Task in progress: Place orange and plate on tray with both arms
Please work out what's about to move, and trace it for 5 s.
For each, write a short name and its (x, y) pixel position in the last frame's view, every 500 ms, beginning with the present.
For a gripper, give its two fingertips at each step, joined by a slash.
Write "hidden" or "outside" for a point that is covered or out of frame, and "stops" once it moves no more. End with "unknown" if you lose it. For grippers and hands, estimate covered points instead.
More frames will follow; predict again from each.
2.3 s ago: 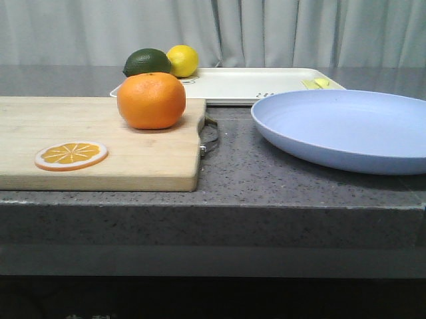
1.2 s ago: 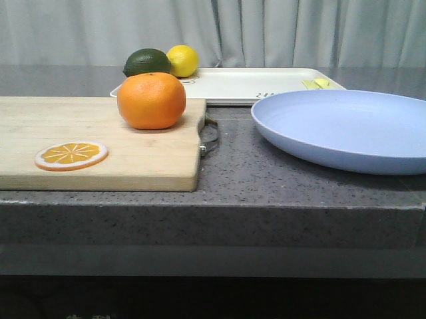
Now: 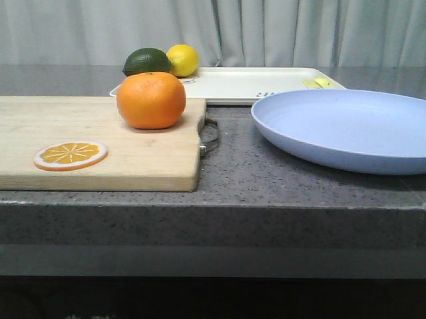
whole orange: (151, 100) (151, 100) (151, 100) (151, 100) (151, 100) (151, 100) (151, 100) (151, 100) (174, 59) (258, 61) (346, 98)
robot's left gripper: outside outside outside outside outside outside (149, 47)/(197, 46) (141, 105)/(188, 111) (151, 84)/(187, 87) (281, 33)/(326, 31) (338, 100)/(389, 106)

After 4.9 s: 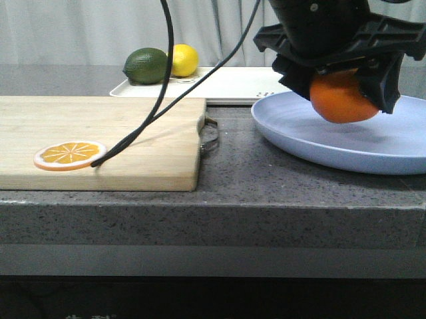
whole orange: (345, 94) (351, 110) (351, 110) (351, 110) (351, 110) (351, 110) (351, 110) (351, 110) (351, 110) (345, 107) (330, 98)
light blue plate: (358, 131) (358, 131) (358, 131) (358, 131) (358, 131) (358, 131) (358, 131) (358, 131) (358, 131) (356, 126) (351, 114)
robot's left gripper: (338, 93)/(388, 98) (337, 79)/(406, 85) (349, 36)/(368, 36) (352, 43)/(353, 43) outside outside outside outside outside outside outside

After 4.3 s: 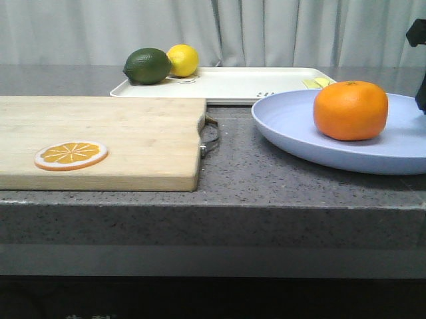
whole orange: (351, 110) (336, 101) (321, 92) (246, 48) (209, 23) (192, 67) (195, 68) stops
light blue plate: (358, 131) (353, 119) (347, 106) (313, 55) (255, 35) (232, 74) (234, 78) stops
robot's right gripper: outside outside outside (393, 33)/(398, 36) (319, 29)/(322, 31) (294, 65)/(297, 66) (291, 60)/(303, 67) (323, 14)/(323, 14) outside outside outside

